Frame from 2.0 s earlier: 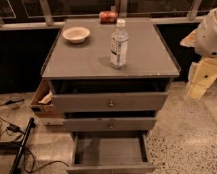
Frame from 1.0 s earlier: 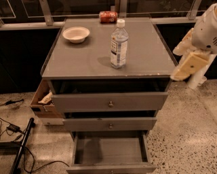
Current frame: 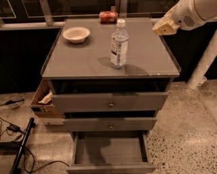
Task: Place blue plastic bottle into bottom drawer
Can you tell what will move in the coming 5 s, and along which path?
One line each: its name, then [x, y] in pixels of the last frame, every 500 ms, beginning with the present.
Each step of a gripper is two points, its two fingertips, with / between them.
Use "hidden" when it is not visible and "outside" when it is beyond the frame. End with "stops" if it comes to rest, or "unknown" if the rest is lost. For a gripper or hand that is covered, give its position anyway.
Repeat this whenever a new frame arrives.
clear plastic bottle with white cap: [119, 46] [119, 46] [119, 46] [119, 46] [119, 46] [119, 46] [119, 46] [118, 46] [114, 47] [108, 47] [108, 47]
robot gripper with yellow fingers: [153, 30]/[155, 27] [153, 31]/[154, 27] [150, 32]/[152, 28] [146, 32]/[147, 28] [138, 41]/[147, 23] [132, 45]/[145, 21] [121, 49]/[133, 24] [110, 50]/[120, 28] [100, 50]/[110, 30] [100, 46]/[104, 36] [100, 45]/[104, 36]

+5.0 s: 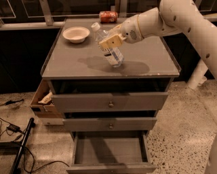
clear plastic bottle with white cap: [108, 47] [108, 46] [107, 41] [105, 44] [110, 53] [108, 70] [110, 102] [114, 109] [118, 117] [122, 124] [125, 132]
robot gripper with yellow fingers: [100, 45]/[104, 36] [99, 43]/[103, 34] [98, 38]/[103, 29] [96, 39]/[103, 30] [101, 49]/[108, 39] [101, 66]/[108, 57] [107, 99]/[114, 89] [111, 107]/[118, 98] [115, 116]/[121, 106] [118, 125]/[125, 115] [121, 134]/[126, 123]

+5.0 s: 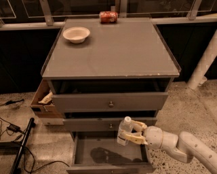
clear plastic bottle with white cap: [125, 132] [125, 135] [123, 141] [121, 144] [120, 145] [119, 146] [119, 146] [119, 148] [118, 149] stops
robot gripper with yellow fingers: [121, 134]/[126, 123] [121, 138]/[126, 126] [120, 144]/[124, 132] [119, 148]/[123, 136] [118, 149]/[121, 136] [117, 150]/[119, 137] [116, 150]/[119, 138] [116, 152]/[119, 140] [116, 153]/[119, 141] stops

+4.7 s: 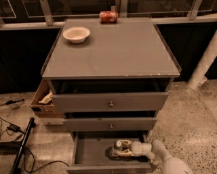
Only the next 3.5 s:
clear plastic bottle with white cap: [117, 150] [117, 149] [111, 149] [105, 150] [104, 149] [100, 149] [97, 149] [97, 149]
robot gripper with yellow fingers: [114, 153]/[117, 142] [114, 153]/[117, 142] [108, 153]/[111, 142] [102, 154]/[105, 142] [101, 153]/[104, 142] [97, 153]/[100, 142] [94, 153]/[96, 141] [94, 153]/[96, 141]

